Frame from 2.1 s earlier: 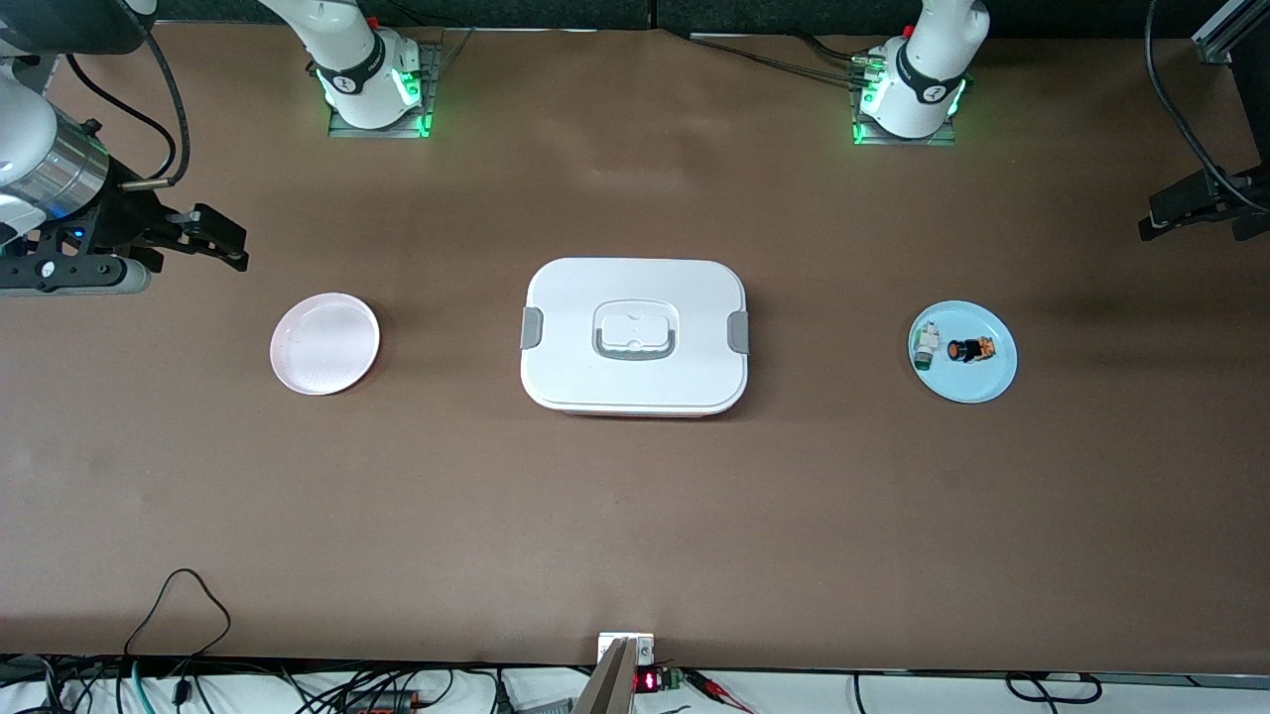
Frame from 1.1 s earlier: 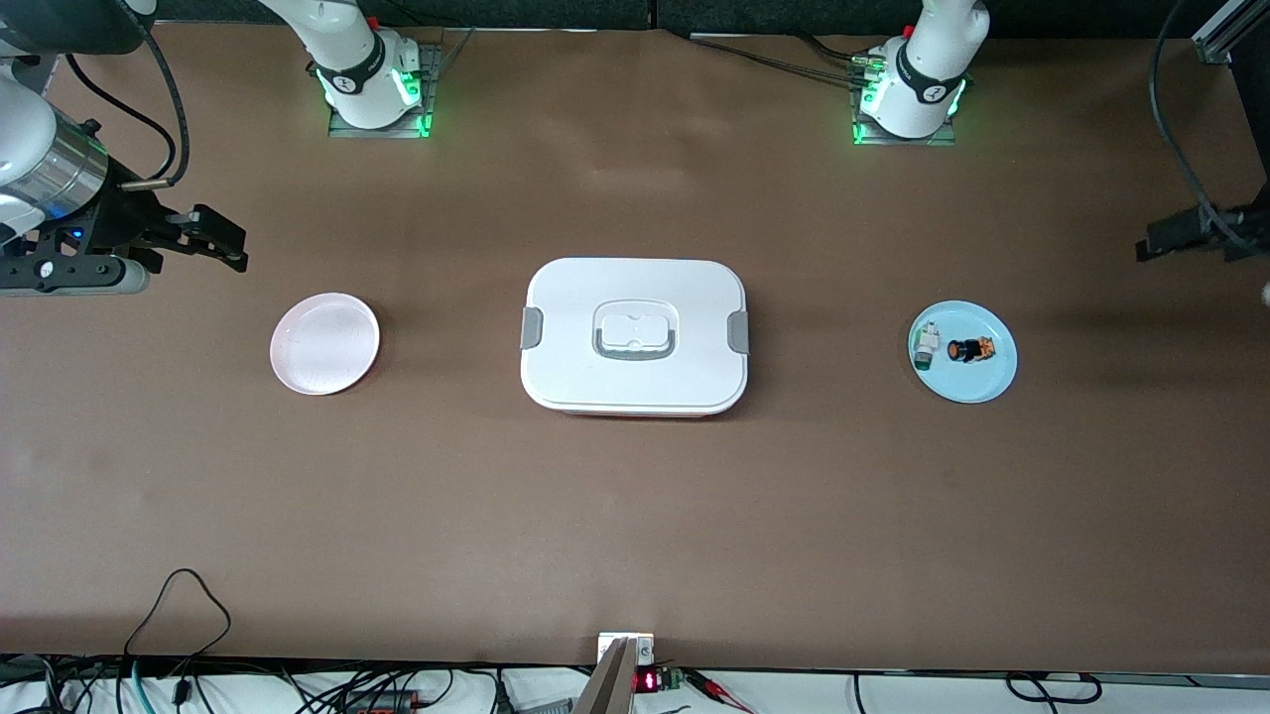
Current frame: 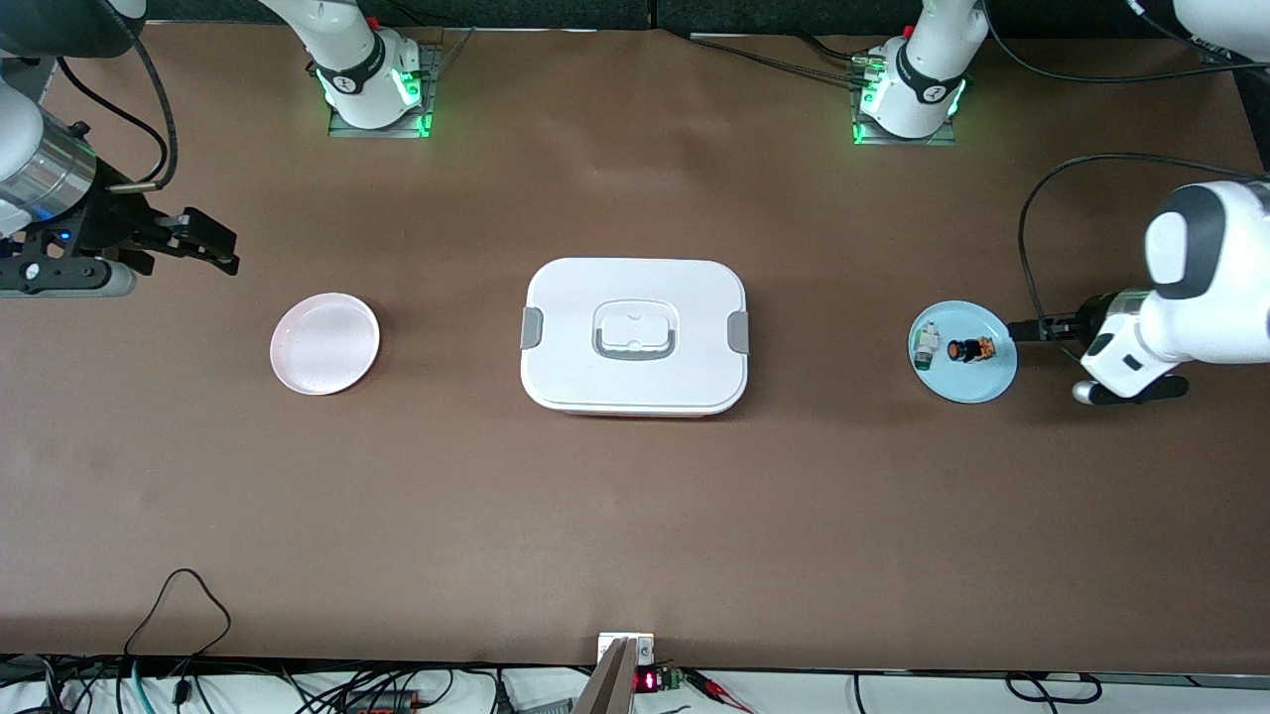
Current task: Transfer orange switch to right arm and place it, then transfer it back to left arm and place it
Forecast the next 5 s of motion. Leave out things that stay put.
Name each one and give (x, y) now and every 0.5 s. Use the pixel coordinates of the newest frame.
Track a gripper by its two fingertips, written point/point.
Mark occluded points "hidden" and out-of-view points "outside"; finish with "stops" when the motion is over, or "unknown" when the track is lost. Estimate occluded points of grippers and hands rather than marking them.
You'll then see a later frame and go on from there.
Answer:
orange and black switch: (970, 349) (970, 349) (970, 349) (970, 349) (970, 349) (970, 349) (976, 347) (961, 322) (903, 264) (798, 188) (714, 194)
robot's left gripper: (1012, 330)/(1069, 324) (986, 339)/(1039, 333) (967, 347)/(1018, 344) (957, 348)/(1007, 346) (950, 348)/(998, 346) (954, 347)/(990, 347) (958, 350)/(994, 350) (976, 329)/(1018, 333) (911, 271)/(952, 268) (781, 181)/(819, 157) (695, 207)/(724, 160)
robot's right gripper: (154, 268)/(232, 267) (141, 271)/(221, 272) (130, 269)/(213, 269) (147, 268)/(231, 266) (193, 249)/(273, 242) (165, 246)/(242, 242) (187, 250)/(253, 240) (300, 281)/(335, 261) (433, 318)/(441, 299) (536, 344)/(536, 334) (584, 322)/(590, 293)

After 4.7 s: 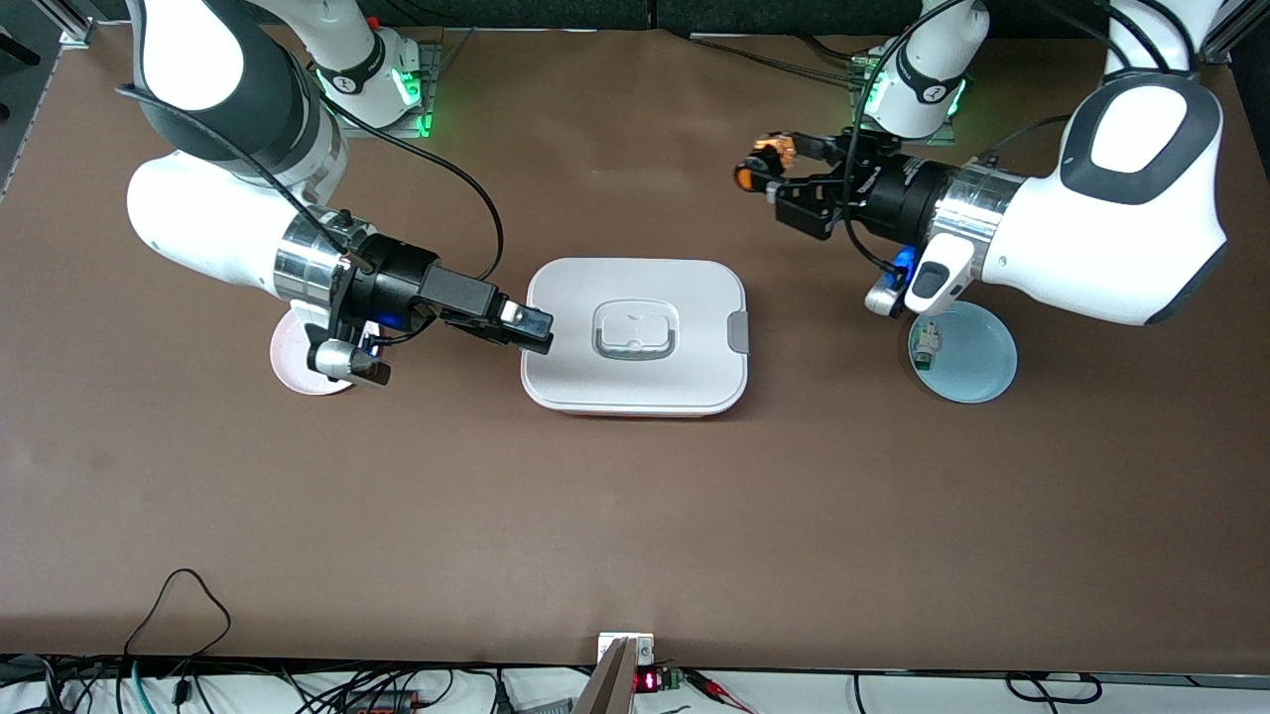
orange and black switch: (762, 163) (698, 209) (660, 258) (632, 273) (623, 275) stops
robot's left gripper: (751, 176)/(787, 143) (684, 228)/(711, 177) (658, 288)/(679, 229) (632, 305)/(652, 246) (621, 303)/(641, 244) stops
robot's right gripper: (552, 343)/(553, 328) (598, 303)/(607, 267) (592, 281)/(605, 238) (614, 254)/(629, 211) (611, 258)/(626, 218) (611, 274)/(623, 241) (628, 271)/(639, 239) (628, 274)/(639, 245) (633, 281)/(643, 256) stops

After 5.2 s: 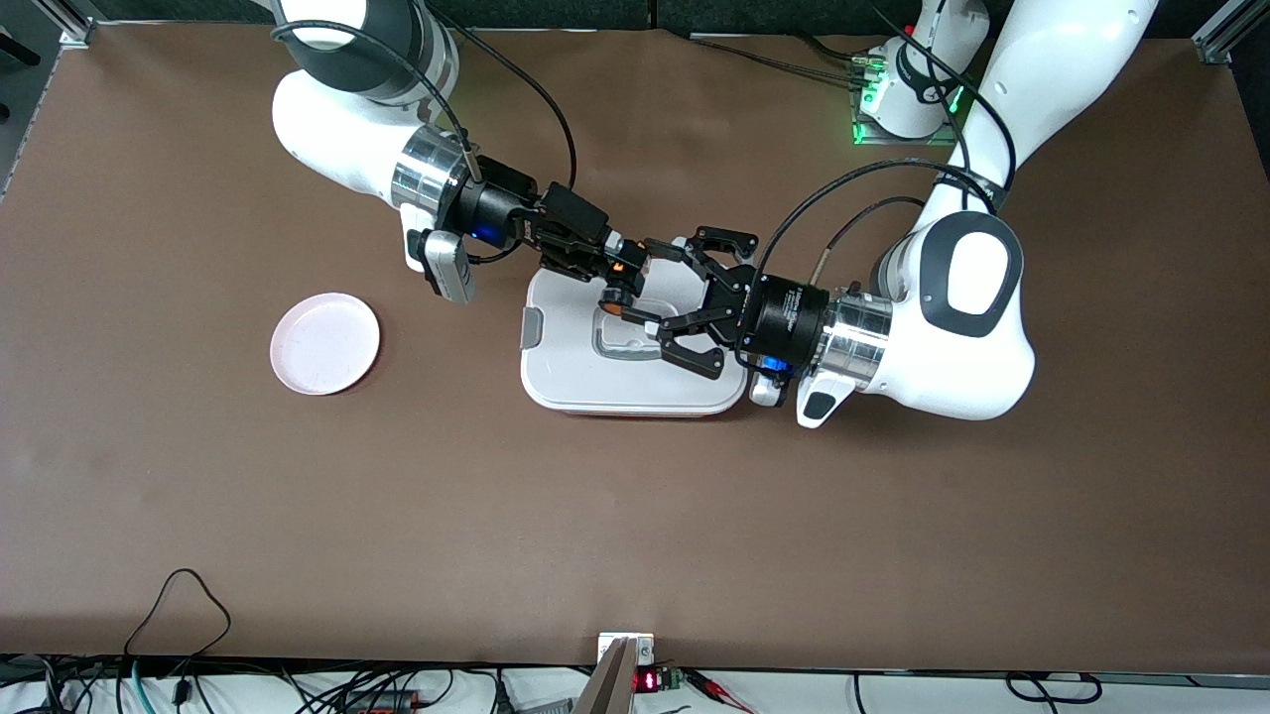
orange and black switch: (621, 282) (616, 283) (613, 285) (605, 290) (571, 302) (484, 325) (402, 328) (319, 330) (290, 337) (303, 339) (318, 345)
robot's left gripper: (621, 307)/(641, 248) (619, 308)/(638, 248) (615, 311)/(634, 249) (618, 324)/(644, 243) (626, 328)/(652, 248) (666, 234)/(722, 204) (770, 219)/(841, 219) (864, 237)/(936, 240) (964, 220)/(1038, 215) (1007, 221)/(1083, 212) (1042, 222)/(1118, 214)
robot's right gripper: (638, 279)/(645, 262) (636, 280)/(642, 262) (632, 282)/(638, 264) (621, 287)/(626, 268) (595, 298)/(598, 278) (502, 323)/(509, 303) (400, 333)/(419, 319) (311, 325)/(339, 319) (265, 333)/(294, 330) (298, 334)/(325, 331) (306, 340)/(331, 338)

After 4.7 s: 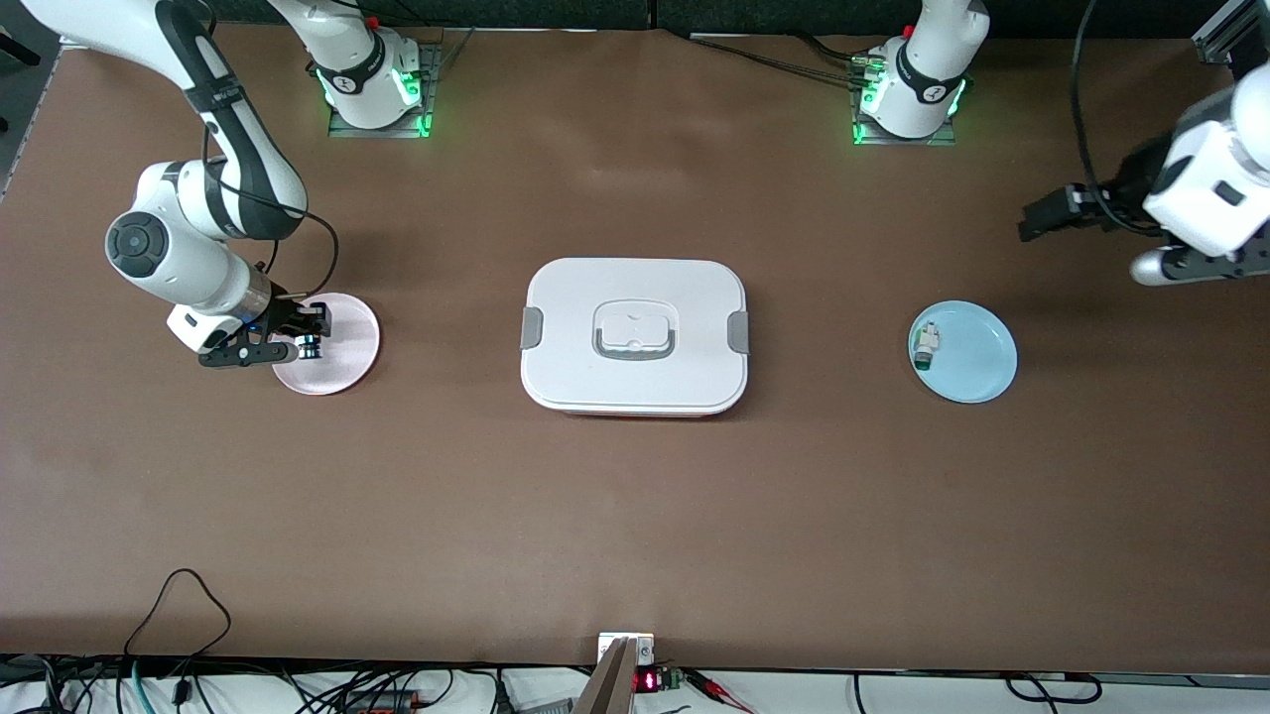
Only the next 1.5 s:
robot's left gripper: (1024, 233)/(1099, 225) (1037, 215)/(1116, 209) stops
robot's right gripper: (298, 335)/(324, 332) (309, 341)/(334, 339) (244, 345)/(299, 342) (173, 314)/(245, 310)

